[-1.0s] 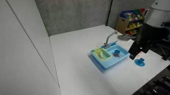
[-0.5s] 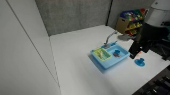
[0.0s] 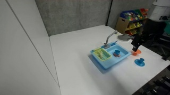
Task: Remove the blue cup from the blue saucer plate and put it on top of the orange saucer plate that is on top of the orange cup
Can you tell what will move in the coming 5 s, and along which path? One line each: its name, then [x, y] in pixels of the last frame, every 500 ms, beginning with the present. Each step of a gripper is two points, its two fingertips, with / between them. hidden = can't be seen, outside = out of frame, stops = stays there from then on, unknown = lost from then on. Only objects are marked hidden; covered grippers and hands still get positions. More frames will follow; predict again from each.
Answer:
gripper: [147, 47]/[135, 50] [151, 45]/[138, 46] [156, 45]/[142, 45] [155, 49]/[142, 48] [153, 52]/[141, 51] [152, 51]/[140, 49] [151, 52]/[140, 50] [151, 56]/[142, 55] [149, 58]/[140, 57] [146, 60]/[138, 59] [143, 60]/[139, 60]

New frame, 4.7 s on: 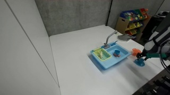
small blue cup: [141, 61] [142, 57] [142, 53] [142, 49] [141, 47] [140, 48] [139, 49] [139, 49] stops
gripper: [145, 60]/[138, 60] [142, 59]/[139, 59] [144, 54]/[140, 53] [144, 49]/[140, 48] [143, 47]/[139, 47] [142, 48]/[138, 48] [141, 49]/[138, 49] [142, 49]/[136, 49] [145, 47]/[136, 46] [152, 45]/[142, 44] [161, 43]/[150, 43]

